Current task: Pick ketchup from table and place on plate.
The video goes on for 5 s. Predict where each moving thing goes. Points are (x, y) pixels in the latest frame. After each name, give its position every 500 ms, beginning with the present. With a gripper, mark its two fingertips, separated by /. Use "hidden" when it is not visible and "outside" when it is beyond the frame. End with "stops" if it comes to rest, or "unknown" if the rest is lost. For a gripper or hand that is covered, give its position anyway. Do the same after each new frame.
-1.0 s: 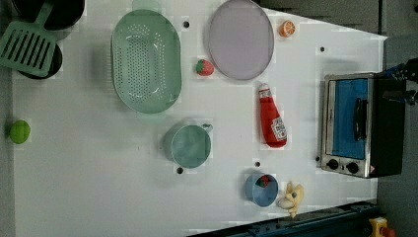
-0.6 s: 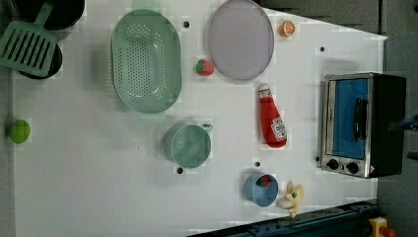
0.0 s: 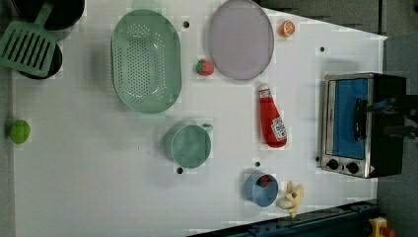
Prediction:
red ketchup bottle: (271, 118) (271, 118) (271, 118) (271, 118) (270, 118) (274, 114) (291, 108) (328, 85) (323, 52) (295, 49) (266, 46)
black robot gripper: (366, 109)/(383, 130) (313, 119)/(332, 122) (293, 119)/(311, 120) (275, 126)/(292, 125) (263, 129)/(279, 128) (268, 126)/(284, 124) (282, 120)/(300, 119) (317, 98)/(337, 97) (312, 65)/(332, 65) (286, 58)/(306, 59) (260, 50)/(281, 53)

